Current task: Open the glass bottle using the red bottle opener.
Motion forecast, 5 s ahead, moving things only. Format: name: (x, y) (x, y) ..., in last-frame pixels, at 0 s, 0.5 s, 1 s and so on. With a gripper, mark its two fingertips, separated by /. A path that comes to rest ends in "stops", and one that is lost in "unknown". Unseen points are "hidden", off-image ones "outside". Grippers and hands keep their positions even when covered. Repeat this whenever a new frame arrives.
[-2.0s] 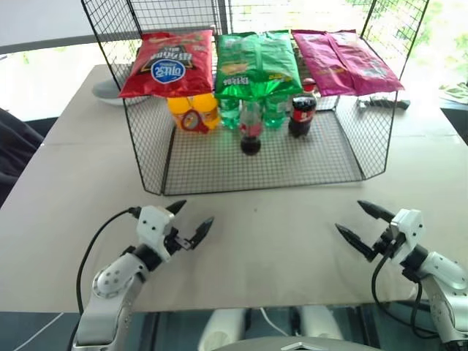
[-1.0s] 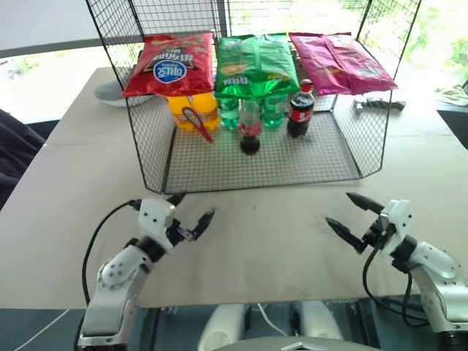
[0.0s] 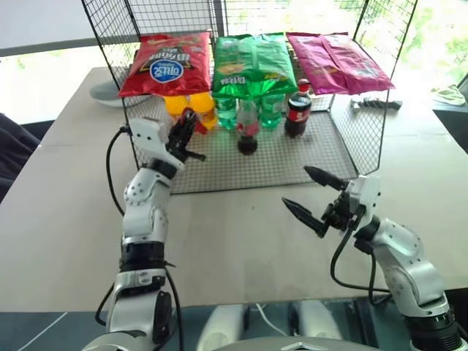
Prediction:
red bottle opener: (193, 121) (196, 117) (202, 119) (218, 133) (263, 170) (265, 170) (292, 153) (312, 136) (312, 137) (313, 135) (318, 133)
left gripper: (186, 110)/(194, 112) (187, 112)/(196, 110) (192, 114)/(200, 112) (209, 127)/(216, 126) (262, 162)/(267, 164) (264, 162)/(269, 165) (251, 149)/(268, 162) (236, 128)/(262, 138) (229, 111)/(256, 120) (232, 117)/(260, 123) (236, 121)/(261, 128)
right gripper: (282, 197)/(303, 167) (279, 193)/(300, 163) (275, 192)/(297, 161) (269, 191)/(291, 162) (258, 198)/(275, 180) (269, 190)/(278, 184) (291, 170)/(301, 167) (315, 146)/(321, 142) (315, 146)/(321, 142) (315, 145)/(322, 141) (319, 143)/(326, 139)

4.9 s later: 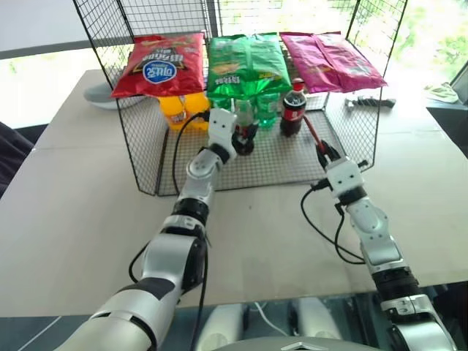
red bottle opener: (314, 135) (329, 128) (334, 125) (337, 123) (335, 122) (331, 123) (328, 124) (327, 124) (310, 132) (289, 142) (271, 149)
glass cola bottle: (244, 126) (252, 147) (255, 166) (258, 178) stops
metal bottle cap: hidden (248, 115) (253, 137) (260, 150) (258, 150) stops
left gripper: (233, 117)/(258, 123) (244, 135)/(270, 149) (248, 148)/(276, 168) (253, 152)/(280, 178) (254, 147)/(281, 173) (254, 146)/(282, 171) (253, 151)/(276, 165) (255, 148)/(273, 160) (255, 147)/(271, 158) (254, 146)/(270, 158) (252, 146)/(268, 156)
right gripper: (316, 144)/(322, 140) (329, 139)/(336, 135) (334, 135)/(341, 132) (336, 133)/(343, 130) (335, 133)/(341, 130) (331, 133)/(338, 130) (328, 134)/(335, 131) (327, 134)/(333, 132) (313, 142)/(319, 137) (297, 151)/(301, 144) (282, 156)/(286, 148)

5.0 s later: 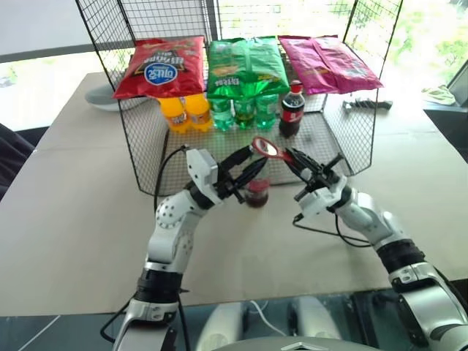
red bottle opener: (271, 149) (269, 147) (267, 145) (259, 143) (258, 141) (269, 144) (270, 147) (270, 149) (269, 149) (271, 147) (266, 144)
right gripper: (282, 156)/(286, 148) (282, 153)/(284, 143) (281, 149)/(283, 139) (276, 146)/(276, 135) (272, 148)/(274, 138) (279, 151)/(282, 142) (278, 155)/(282, 146) (279, 157)/(282, 149) (279, 155)/(282, 146) (283, 151)/(285, 142) (284, 143)/(281, 132)

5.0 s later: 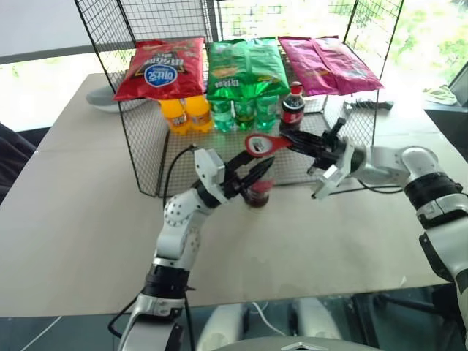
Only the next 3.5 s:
red bottle opener: (266, 144) (272, 132) (281, 114) (286, 111) (296, 118) (316, 146) (311, 197) (302, 213)
metal bottle cap: (260, 147) hidden (165, 182) stops
left gripper: (252, 151)/(275, 156) (262, 146)/(277, 157) (258, 148)/(272, 159) (249, 158)/(277, 183) (244, 164)/(269, 190) (224, 175)/(247, 202) (170, 170)/(202, 189) (156, 200)/(187, 215)
right gripper: (284, 143)/(281, 132) (291, 131)/(287, 119) (294, 122)/(295, 111) (297, 120)/(299, 111) (302, 128)/(307, 121) (315, 159)/(322, 155) (305, 203)/(320, 195) (320, 222)/(339, 203)

